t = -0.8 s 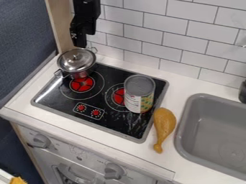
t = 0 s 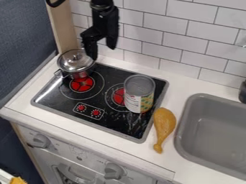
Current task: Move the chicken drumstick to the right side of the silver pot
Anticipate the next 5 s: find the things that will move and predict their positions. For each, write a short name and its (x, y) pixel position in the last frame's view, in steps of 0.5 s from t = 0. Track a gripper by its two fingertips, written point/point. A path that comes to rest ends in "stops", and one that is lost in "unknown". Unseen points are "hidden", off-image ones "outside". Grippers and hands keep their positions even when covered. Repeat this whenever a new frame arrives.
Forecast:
toy chicken drumstick: (164, 128) (164, 128) (164, 128) (164, 128) (164, 128) (165, 127) (169, 125) (167, 124) (163, 99) (139, 65) (123, 53)
black robot gripper: (93, 60)/(112, 49) (103, 72)/(127, 67) (112, 84)/(141, 86) (122, 100)/(155, 107) (133, 122)/(162, 133) (143, 138)/(168, 152) (153, 142)/(166, 149) (151, 143)/(163, 150) (148, 120)/(161, 124) (133, 87)/(147, 86) (132, 72)/(142, 67)

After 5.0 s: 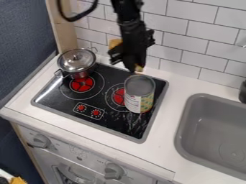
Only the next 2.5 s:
toy chicken drumstick: (123, 53) (135, 60) (125, 60) (115, 61) (109, 64) (110, 67)
labeled tin can: (139, 94) (140, 93) (141, 85) (149, 100) (155, 109) (156, 109)
black robot gripper: (132, 72)/(142, 67) (146, 77)/(154, 70) (137, 73)/(144, 67) (127, 74)/(133, 68) (120, 76)/(126, 70) (120, 79)/(126, 73)

